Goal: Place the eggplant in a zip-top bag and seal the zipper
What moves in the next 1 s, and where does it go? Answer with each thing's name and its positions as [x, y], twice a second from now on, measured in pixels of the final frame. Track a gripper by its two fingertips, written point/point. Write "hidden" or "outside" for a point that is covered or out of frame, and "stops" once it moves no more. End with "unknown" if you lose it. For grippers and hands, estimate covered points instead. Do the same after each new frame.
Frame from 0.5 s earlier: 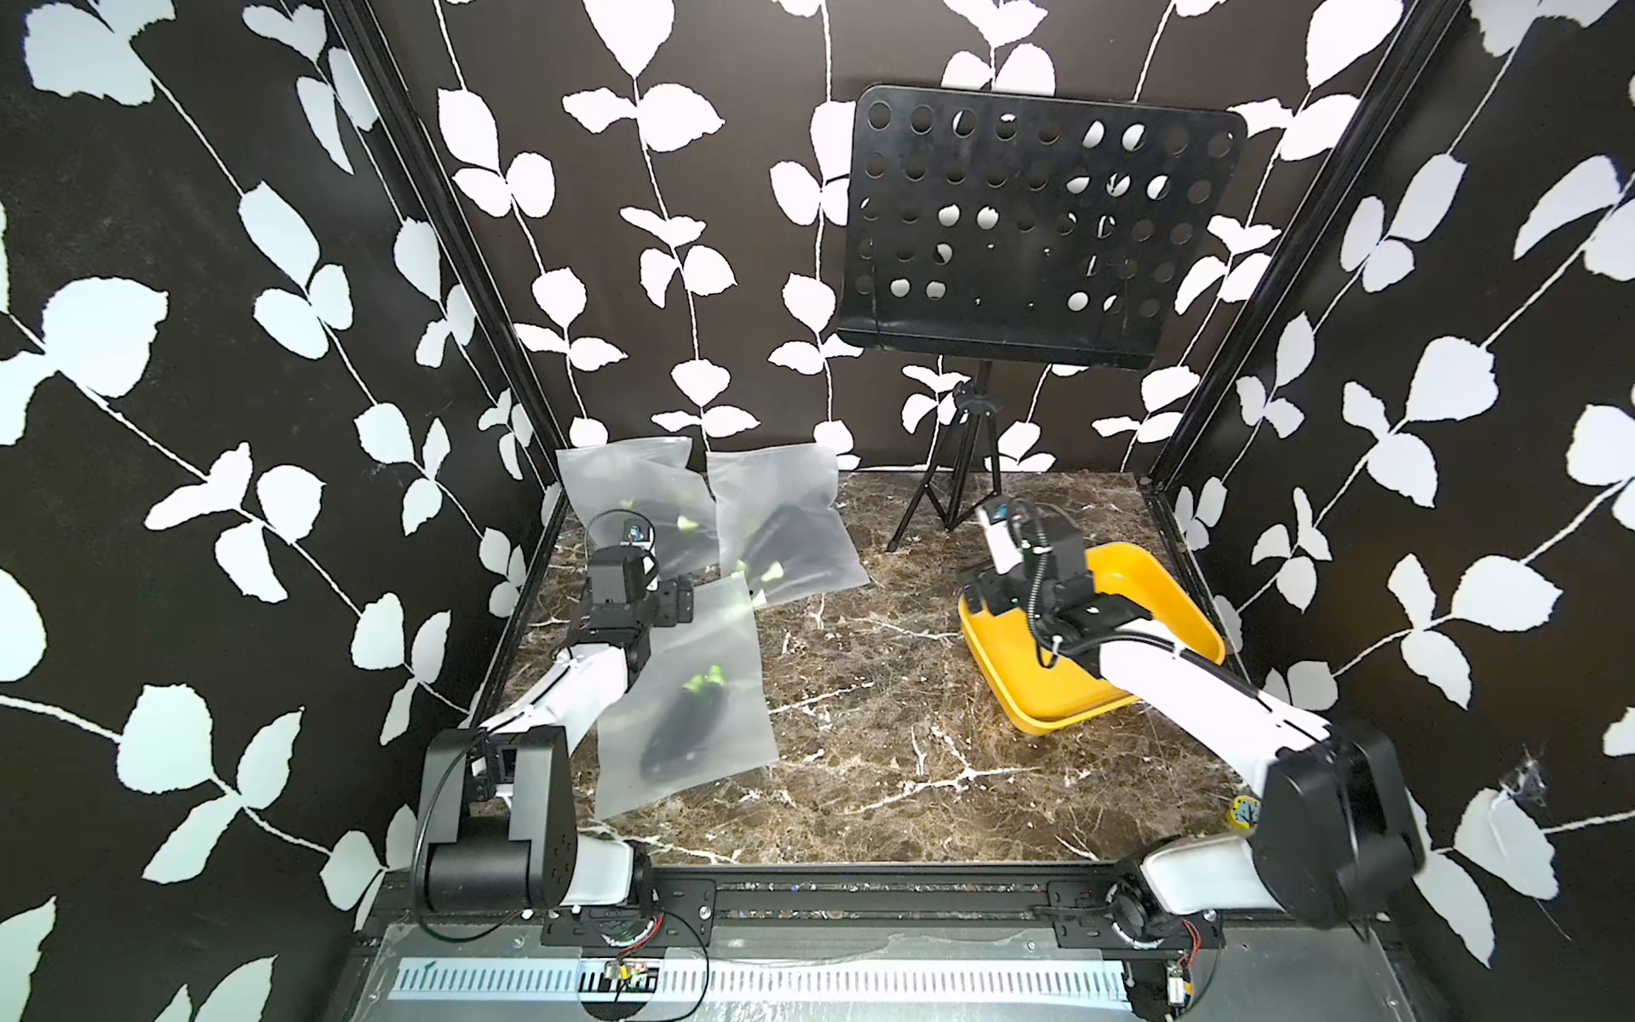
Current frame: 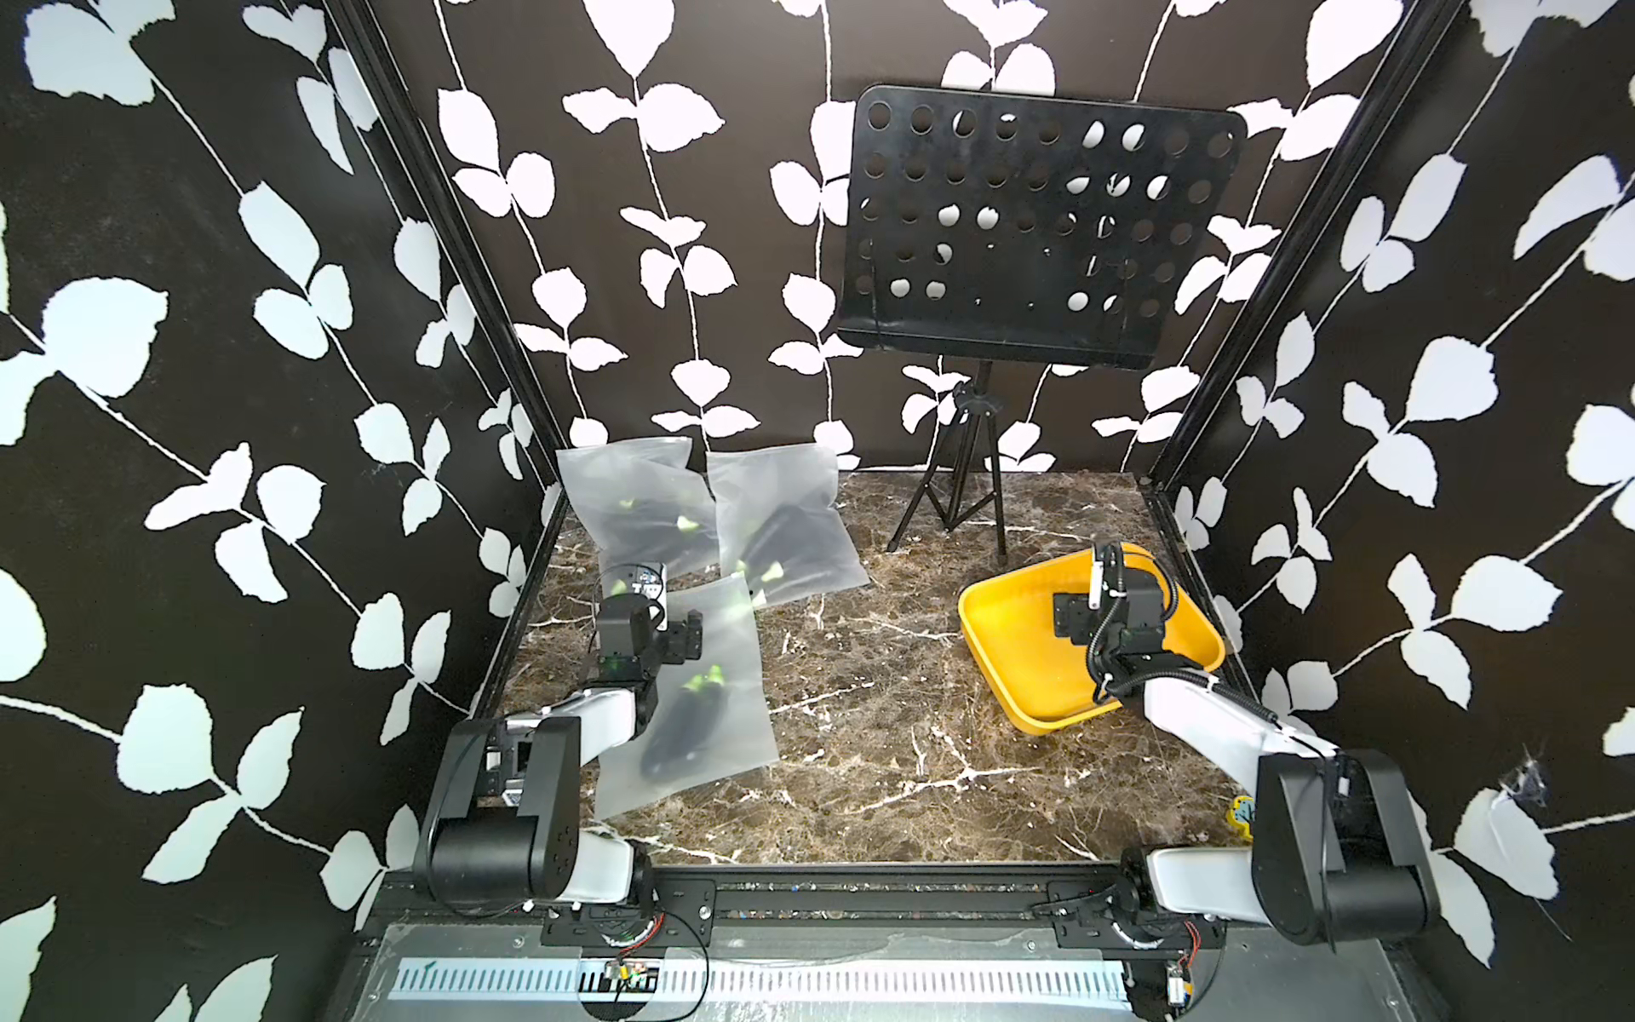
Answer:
right gripper: [1099, 547]/[1116, 547] [1101, 570]/[1129, 572] [1086, 580]/[1116, 580]

